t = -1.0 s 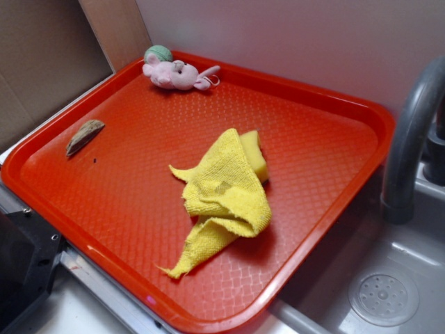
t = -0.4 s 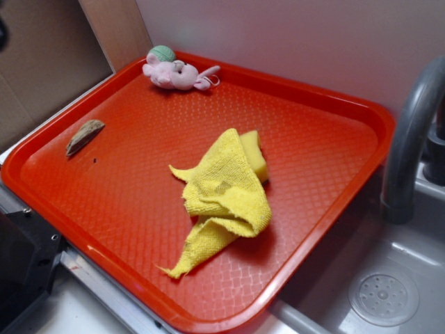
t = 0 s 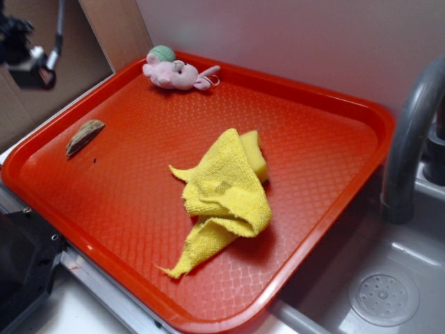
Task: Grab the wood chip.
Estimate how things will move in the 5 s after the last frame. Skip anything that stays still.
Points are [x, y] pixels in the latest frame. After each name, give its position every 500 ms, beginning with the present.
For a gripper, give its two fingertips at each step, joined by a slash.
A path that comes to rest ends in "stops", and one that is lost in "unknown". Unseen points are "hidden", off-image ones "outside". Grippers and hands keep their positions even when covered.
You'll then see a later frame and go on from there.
brown wood chip: [84, 137] [84, 137] [84, 137] [84, 137] [84, 137] [85, 138] [89, 144] [87, 155] [79, 166] stops
black robot gripper: [0, 79]/[32, 86] [0, 91]/[38, 97] [6, 94]/[51, 99] [33, 123]/[71, 129] [49, 143]/[83, 152] [74, 126]/[104, 132] [87, 124]/[102, 128] [67, 115]/[79, 117] [32, 99]/[44, 98] [26, 109]/[49, 112] [21, 125]/[52, 134]

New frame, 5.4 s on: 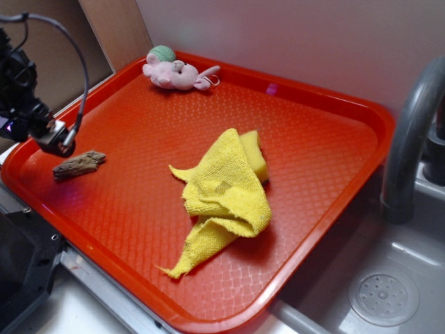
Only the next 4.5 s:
brown wood chip: [79, 166] [79, 166] [79, 166] [80, 160] [81, 153] [83, 147] [83, 143] [78, 144] [78, 102] hidden
black robot gripper: [17, 138]/[54, 152] [12, 148]/[57, 164] [21, 157]/[63, 177] [41, 158]/[79, 177] [51, 154]/[84, 171] [58, 149]/[86, 163] [63, 146]/[88, 159] [60, 147]/[84, 159] [61, 102]/[88, 111] outside

